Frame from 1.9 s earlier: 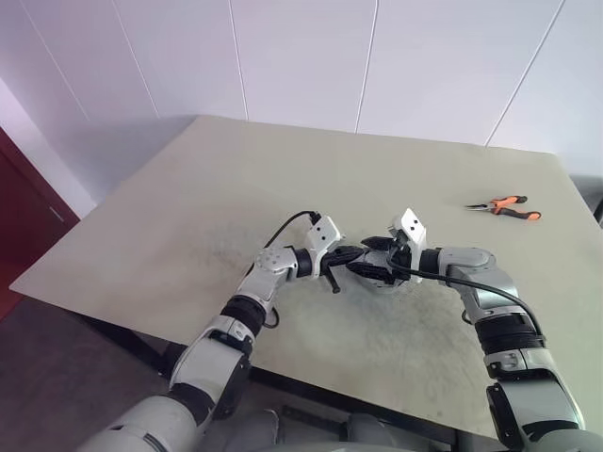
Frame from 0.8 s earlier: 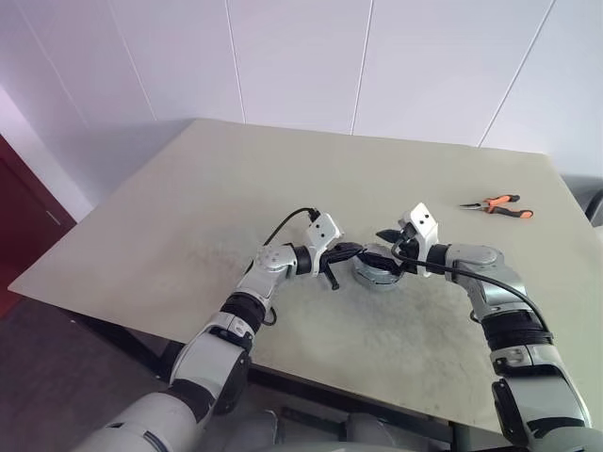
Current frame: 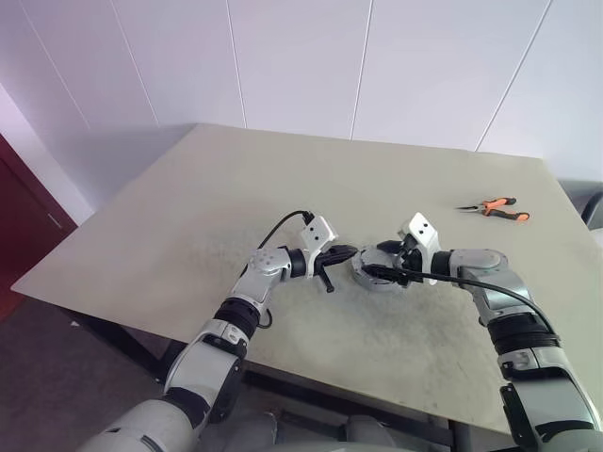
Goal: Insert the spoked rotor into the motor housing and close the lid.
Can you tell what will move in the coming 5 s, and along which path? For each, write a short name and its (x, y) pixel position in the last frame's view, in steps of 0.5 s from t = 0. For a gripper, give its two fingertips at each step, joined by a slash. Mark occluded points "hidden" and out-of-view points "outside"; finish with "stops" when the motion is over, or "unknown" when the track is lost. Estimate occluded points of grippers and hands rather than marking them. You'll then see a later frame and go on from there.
left gripper: (355, 248)/(358, 250) (356, 248)/(359, 250) (357, 248)/(360, 250) (357, 249)/(360, 250) (358, 249)/(361, 250) (358, 251)/(361, 253) (358, 254)/(361, 257) (360, 258)/(363, 261) stops
right gripper: (376, 246)/(361, 267) (376, 249)/(365, 269) (374, 248)/(361, 269) (374, 249)/(362, 271) (375, 250)/(363, 272) (375, 250)/(364, 272) (376, 250)/(364, 272) (376, 250)/(365, 272) (377, 245)/(362, 269) (389, 233)/(369, 250) (395, 244)/(374, 257)

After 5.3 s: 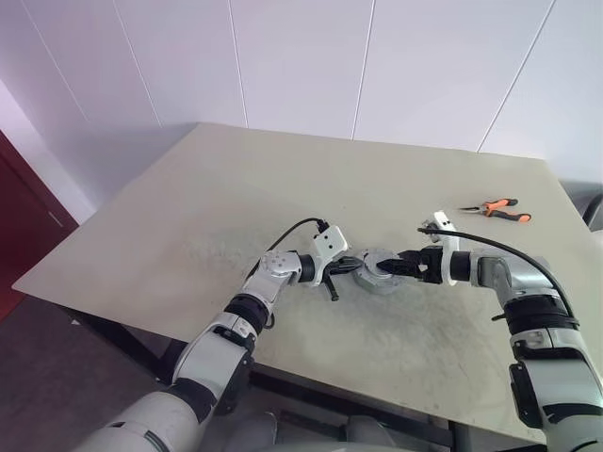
round gray metal motor housing: (379, 270) (373, 273) (367, 275) (360, 276) (352, 281) (346, 284) (340, 285) (335, 280) (334, 259) (338, 242) (342, 230)
left gripper: (361, 260)/(364, 263) (362, 259)/(365, 262) (363, 257)/(366, 260) (365, 251)/(367, 254) (366, 245)/(369, 248) (364, 238)/(367, 242) (351, 230)/(354, 233) (331, 220)/(335, 222) (310, 211)/(313, 212) (312, 213)/(316, 215) (312, 213)/(319, 216)
right gripper: (398, 254)/(376, 265) (390, 261)/(371, 269) (381, 266)/(366, 270) (374, 269)/(365, 267) (368, 270)/(359, 268) (363, 270)/(355, 267) (357, 270)/(350, 267) (353, 263)/(345, 260) (355, 240)/(348, 235) (359, 227)/(355, 221) (362, 217)/(360, 211)

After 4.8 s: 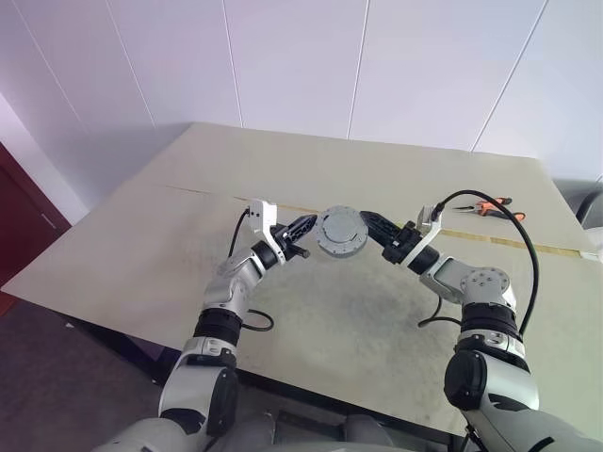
round gray metal motor housing: (341, 232) (342, 229) (341, 239) (334, 277) (320, 275) (321, 276) (322, 277) (322, 277) (321, 277) (319, 276) (312, 276)
left gripper: (314, 215)/(318, 217) (315, 216)/(325, 218) (325, 222)/(339, 223) (342, 224)/(349, 223) (331, 224)/(339, 225) (291, 222)/(311, 231) (265, 223)/(291, 240) (259, 224)/(286, 243) (254, 226)/(281, 246) (247, 232)/(272, 253) (243, 235)/(270, 257)
right gripper: (362, 218)/(359, 212) (363, 216)/(361, 209) (362, 212)/(361, 206) (359, 206)/(360, 199) (351, 210)/(350, 207) (336, 233)/(324, 248) (326, 252)/(307, 278) (323, 254)/(305, 282) (320, 256)/(303, 284) (318, 255)/(304, 278) (311, 253)/(297, 275)

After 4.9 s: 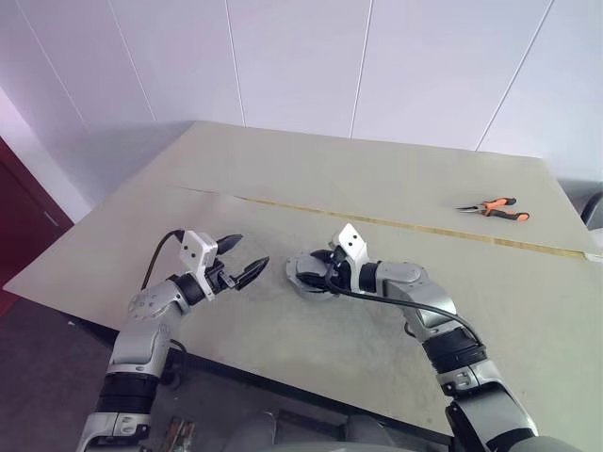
round gray metal motor housing: (312, 276) (315, 275) (319, 274) (319, 276) (320, 277) (320, 278) (320, 279) (320, 280) (321, 283) stops
left gripper: (243, 235)/(269, 257) (242, 234)/(270, 255) (244, 233)/(271, 255) (245, 233)/(272, 256) (246, 234)/(273, 256) (247, 234)/(274, 257) (249, 234)/(275, 257) (250, 233)/(276, 256) (262, 230)/(287, 254) (283, 229)/(303, 251) (306, 239)/(318, 250)
right gripper: (310, 253)/(296, 275) (313, 252)/(300, 275) (320, 250)/(309, 275) (319, 253)/(308, 278) (318, 255)/(307, 280) (317, 256)/(307, 282) (317, 258)/(307, 284) (316, 258)/(307, 284) (317, 262)/(309, 288) stops

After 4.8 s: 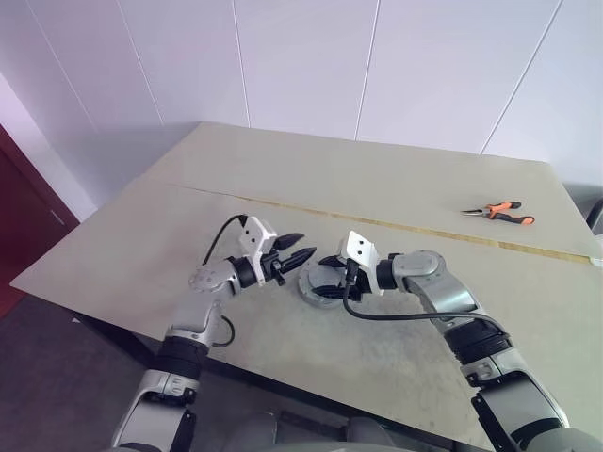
left gripper: (304, 234)/(317, 248) (309, 245)/(319, 255) (315, 256)/(322, 261) (318, 257)/(326, 262) (313, 257)/(321, 261) (297, 260)/(304, 261) (300, 264)/(306, 266) (306, 264)/(310, 267) (309, 263)/(314, 267) stops
right gripper: (318, 263)/(311, 290) (318, 263)/(311, 290) (318, 263)/(312, 291) (317, 263)/(310, 291) (315, 263)/(308, 291) (315, 265)/(308, 291) (316, 265)/(309, 291) (318, 265)/(310, 291) (319, 265)/(311, 291) (320, 260)/(309, 287) (333, 256)/(320, 280)

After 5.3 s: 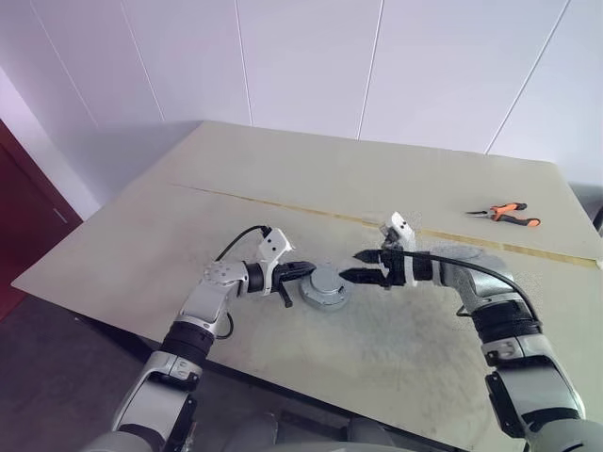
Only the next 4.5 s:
round gray metal motor housing: (325, 287) (315, 289) (315, 284) (318, 278) (318, 276) (321, 274) (328, 262) (327, 256) (325, 231) (325, 209)
left gripper: (312, 263)/(317, 267) (311, 263)/(316, 267) (307, 259)/(312, 264) (305, 256)/(310, 261) (303, 257)/(307, 262) (302, 259)/(307, 263) (305, 257)/(309, 260) (300, 249)/(304, 252) (296, 229)/(300, 231) (293, 212)/(299, 210)
right gripper: (352, 256)/(338, 274) (333, 293)/(322, 300) (332, 288)/(323, 293) (334, 284)/(326, 288) (334, 283)/(326, 288) (336, 282)/(327, 289) (342, 273)/(334, 278) (340, 268)/(333, 271) (338, 250)/(330, 246) (338, 231)/(330, 222)

